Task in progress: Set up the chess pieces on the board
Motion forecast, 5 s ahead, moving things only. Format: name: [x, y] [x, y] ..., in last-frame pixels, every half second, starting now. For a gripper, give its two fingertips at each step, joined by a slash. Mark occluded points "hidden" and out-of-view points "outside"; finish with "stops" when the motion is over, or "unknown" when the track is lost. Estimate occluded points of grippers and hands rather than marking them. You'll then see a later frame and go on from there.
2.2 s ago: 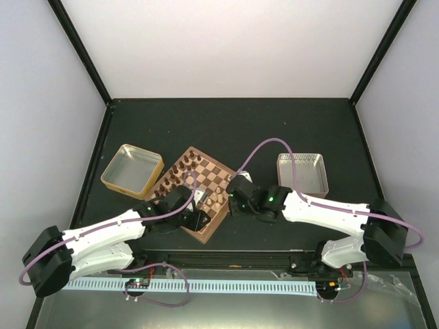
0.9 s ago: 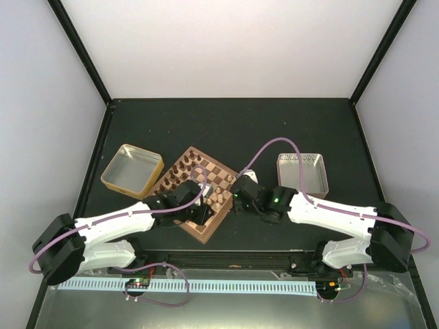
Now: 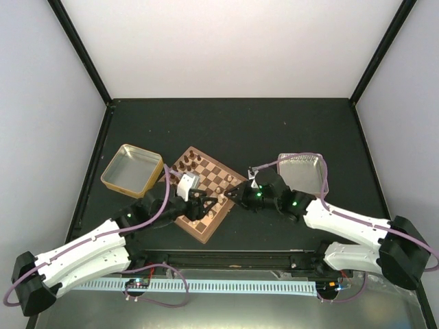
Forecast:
robot's left gripper: [207, 193]/[217, 200] [206, 195]/[217, 202] [175, 182]/[189, 184] [174, 184]/[189, 186] [175, 184]/[190, 186] [175, 184]/[190, 186] [173, 184]/[188, 185] [166, 190]/[178, 188] [166, 191]/[178, 188] [166, 190]/[178, 188] [174, 183]/[187, 184]
robot's right gripper: [225, 194]/[227, 195] [214, 197]/[215, 199] [223, 194]/[226, 195] [233, 189]/[236, 189] [229, 188]/[232, 188] [228, 187]/[234, 186] [214, 173]/[224, 171] [193, 195]/[202, 191] [192, 196]/[198, 193] [195, 194]/[198, 192] [193, 170]/[195, 170]

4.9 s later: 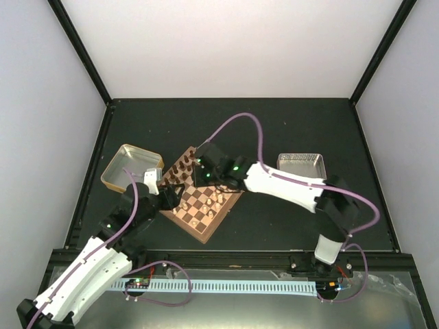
light wooden chess pawn: hidden [188, 176] [186, 176] [187, 176] [191, 189] hidden hidden hidden [199, 215] stops
robot's left gripper: [171, 186]/[184, 185] [183, 177]/[193, 181] [186, 175]/[191, 178] [187, 176]/[188, 176] [189, 190]/[191, 190] [196, 215]/[199, 215] [198, 215]/[200, 216] [197, 216]/[201, 217] [196, 216]/[201, 218] [190, 204]/[200, 208] [178, 203]/[189, 205]
robot's right gripper: [193, 177]/[196, 176] [187, 170]/[189, 172] [185, 170]/[186, 171] [186, 170]/[188, 172] [198, 166]/[208, 170] [242, 172]/[254, 175] [252, 172]/[264, 175] stops

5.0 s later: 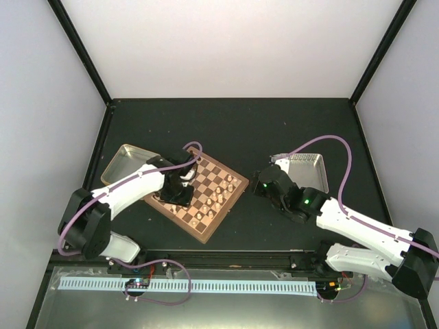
light wooden chess piece: [185, 206] [185, 206] hidden hidden hidden hidden hidden hidden hidden [205, 218] [205, 218]
robot's left gripper: [179, 203]/[189, 205] [183, 202]/[185, 203] [179, 206]/[186, 208] [182, 206]/[185, 207] [193, 209]/[196, 210] [199, 218]/[202, 220] [203, 220]/[206, 221] [202, 217]/[209, 220] [173, 208]/[184, 209] [170, 206]/[179, 205] [173, 205]/[177, 205]
robot's right gripper: [251, 174]/[264, 178] [251, 174]/[264, 177] [251, 174]/[264, 178] [251, 174]/[264, 178] [251, 174]/[264, 178] [252, 176]/[265, 179] [253, 177]/[265, 180] [253, 177]/[265, 180] [247, 180]/[260, 182] [242, 179]/[255, 180] [241, 179]/[254, 181]

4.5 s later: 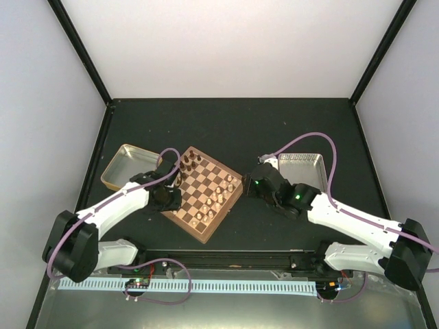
light wooden chess piece: hidden hidden [190, 190] [197, 184] [203, 178] [202, 179] hidden hidden hidden hidden [200, 227]
robot's left gripper: [170, 206]/[178, 205] [173, 205]/[177, 204] [192, 187]/[195, 185] [202, 178]/[204, 174] [202, 177]/[203, 174] [186, 182]/[192, 172] [142, 180]/[158, 174] [140, 181]/[158, 177] [140, 182]/[159, 177] [140, 182]/[159, 177] [142, 181]/[167, 178]
robot's right gripper: [242, 179]/[255, 180] [240, 180]/[253, 181] [202, 197]/[217, 187] [197, 186]/[209, 178] [204, 181]/[205, 180] [203, 183]/[205, 182] [195, 218]/[197, 216] [198, 228]/[200, 227] [198, 229]/[201, 226] [196, 230]/[203, 224] [220, 197]/[236, 189]

